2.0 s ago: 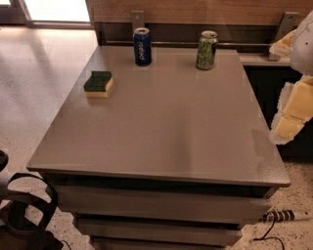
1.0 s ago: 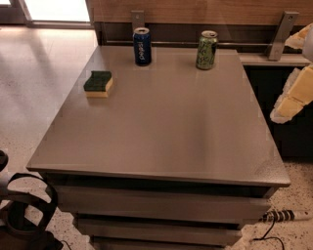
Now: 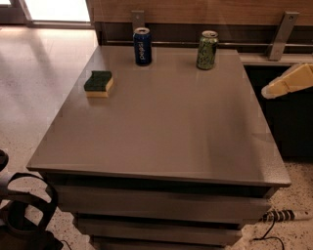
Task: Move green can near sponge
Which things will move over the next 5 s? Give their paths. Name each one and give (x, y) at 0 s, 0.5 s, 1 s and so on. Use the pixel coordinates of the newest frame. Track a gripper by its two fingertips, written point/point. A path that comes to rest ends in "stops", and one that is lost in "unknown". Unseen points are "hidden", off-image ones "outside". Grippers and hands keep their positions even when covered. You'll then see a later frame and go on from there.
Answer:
robot gripper with yellow fingers: (265, 93)/(311, 38) (259, 79)/(311, 35) (250, 68)/(302, 29) (243, 60)/(291, 24) (240, 59)/(285, 26) (225, 54)/(261, 31) (211, 49)/(243, 30) (206, 48)/(236, 30) (203, 47)/(234, 30) (201, 47)/(233, 30) (196, 51)/(228, 33)

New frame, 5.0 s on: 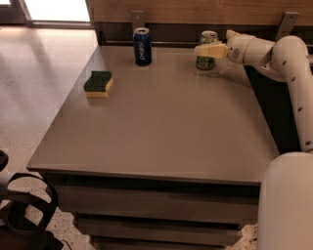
green can: (207, 50) (207, 50) (207, 49) (206, 49) (207, 48) (216, 44) (216, 44) (206, 47) (190, 51) (175, 57) (159, 61)
robot gripper with yellow fingers: (196, 51)/(228, 33) (197, 46)/(216, 34) (198, 44)/(208, 35) (197, 43)/(207, 35) (198, 42)/(207, 33) (206, 39)/(216, 30) (206, 40)/(217, 30) (194, 43)/(206, 31) (178, 49)/(189, 34) (163, 55)/(174, 41) (148, 58)/(158, 44)

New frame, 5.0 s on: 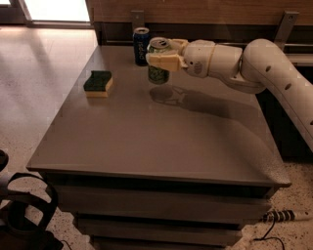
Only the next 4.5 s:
green can: (159, 61) (148, 59) (139, 61) (134, 65) (130, 70) (127, 73) (126, 74) stops
robot gripper with yellow fingers: (148, 58)/(158, 44) (136, 57)/(146, 42) (127, 58)/(136, 43) (123, 63)/(132, 49) (118, 66)/(128, 53) (116, 69)/(125, 57) (114, 70)/(124, 58) (112, 73)/(125, 57) (109, 79)/(132, 55) (107, 83)/(136, 53)

